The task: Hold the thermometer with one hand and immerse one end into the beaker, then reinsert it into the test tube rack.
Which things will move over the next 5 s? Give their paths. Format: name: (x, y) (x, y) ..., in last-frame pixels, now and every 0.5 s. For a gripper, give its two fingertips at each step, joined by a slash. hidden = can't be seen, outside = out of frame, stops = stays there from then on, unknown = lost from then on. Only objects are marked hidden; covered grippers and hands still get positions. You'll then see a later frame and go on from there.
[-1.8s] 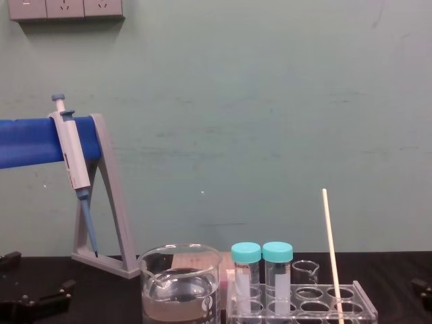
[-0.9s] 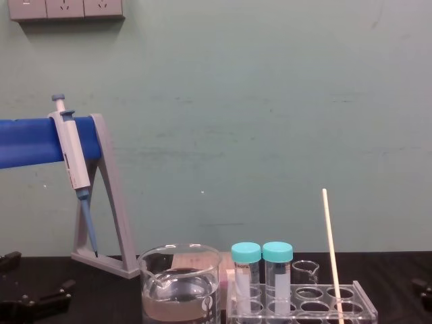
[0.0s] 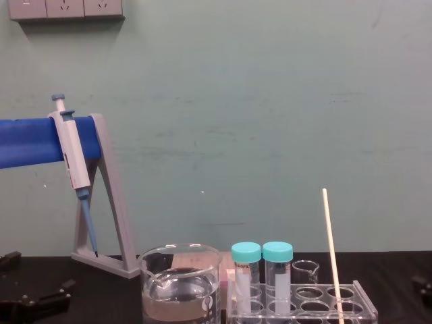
white thermometer rod: (335, 275) (335, 275) (335, 275) (335, 275) (335, 275) (335, 275) (335, 275) (335, 275) (337, 275) (337, 249) (331, 171)
right gripper: (416, 283)/(431, 263) (395, 238)/(431, 234) (359, 200)/(398, 202) (333, 210)/(369, 209) (315, 219)/(346, 216) (302, 232)/(333, 227) (299, 227)/(329, 224) (306, 231)/(323, 228) (317, 236)/(322, 234) (318, 210)/(323, 209) (308, 137)/(313, 138)

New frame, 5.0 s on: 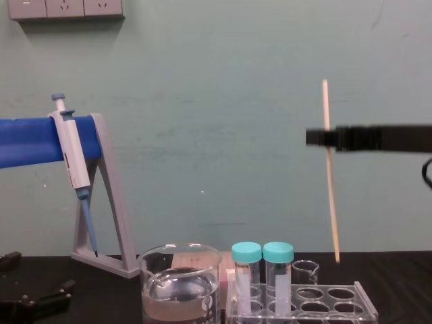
white thermometer rod: (331, 171) (288, 98) (221, 142) (169, 182) (174, 205) (179, 228) (181, 238) stops
right gripper: (308, 137)/(313, 138) (266, 62)/(271, 64) (200, 106)/(205, 106) (149, 145)/(153, 145) (153, 169)/(158, 168) (157, 192)/(163, 190) (159, 202)/(165, 199) stops

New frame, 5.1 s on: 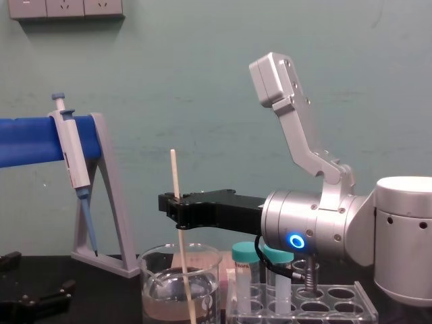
white thermometer rod: (183, 239) (183, 239) (183, 239) (183, 239) (183, 239) (183, 239) (183, 239) (183, 239) (180, 211) (196, 126) (295, 105)
right gripper: (160, 203)/(166, 200) (160, 203)/(166, 200) (160, 203)/(166, 200) (160, 203)/(166, 200) (160, 203)/(166, 200) (160, 203)/(166, 200) (160, 203)/(166, 200) (160, 203)/(166, 200) (159, 177)/(165, 176) (176, 91)/(182, 92) (277, 71)/(283, 72)

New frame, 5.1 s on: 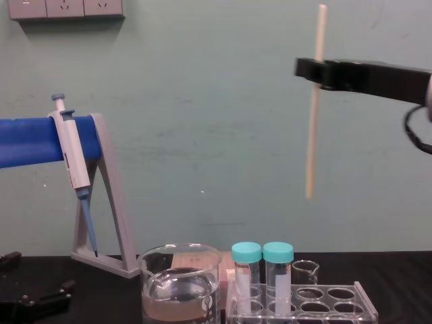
white thermometer rod: (315, 101) (344, 164) (349, 193) (343, 208) (337, 223) (333, 238) (333, 256) (339, 255) (339, 271) (337, 275) (337, 275)
right gripper: (298, 67)/(304, 68) (327, 127)/(333, 128) (331, 157)/(337, 156) (324, 172)/(330, 171) (317, 187)/(323, 186) (313, 202)/(319, 200) (313, 219)/(319, 217) (305, 220)/(325, 215) (299, 221)/(337, 213) (309, 208)/(352, 198) (347, 189)/(395, 181)

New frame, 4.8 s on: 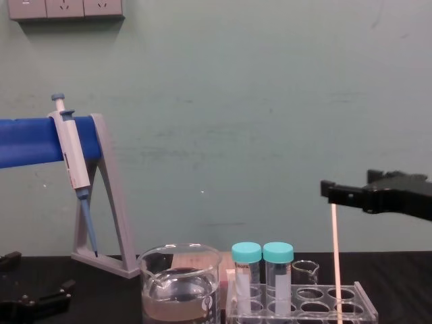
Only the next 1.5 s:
right gripper: (323, 188)/(370, 177) (383, 191)/(431, 187) (373, 246)/(428, 237) (367, 248)/(421, 238)

